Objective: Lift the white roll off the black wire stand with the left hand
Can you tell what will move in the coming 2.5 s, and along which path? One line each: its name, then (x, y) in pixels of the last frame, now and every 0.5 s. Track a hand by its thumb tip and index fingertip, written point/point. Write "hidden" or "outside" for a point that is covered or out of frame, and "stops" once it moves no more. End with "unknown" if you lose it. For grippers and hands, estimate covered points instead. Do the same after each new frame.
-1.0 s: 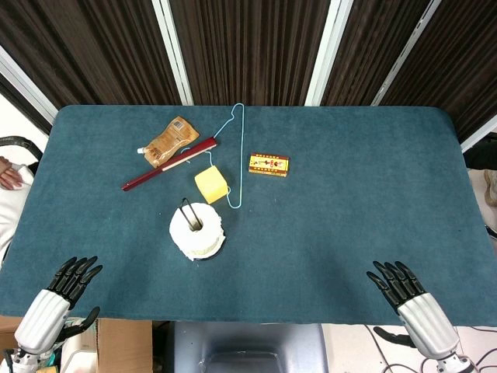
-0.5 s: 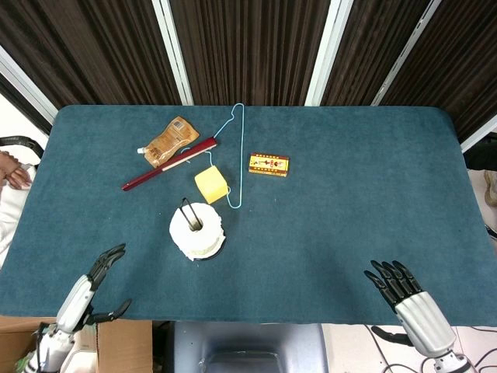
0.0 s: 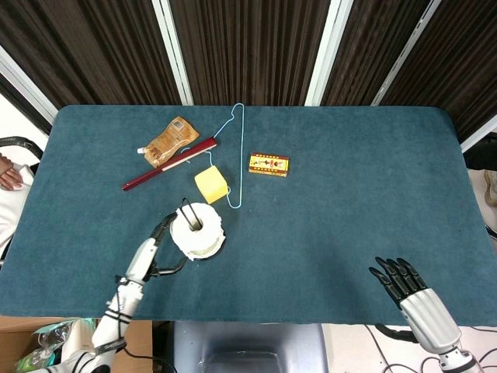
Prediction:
white paper roll: (197, 231) (199, 228) (197, 214) (170, 180) (112, 163) (123, 213)
left robot hand: (186, 257)/(176, 214) (193, 247)/(179, 207) (190, 235)/(174, 196) (163, 207)/(136, 164) (107, 193)/(73, 150) (118, 236)/(96, 197)

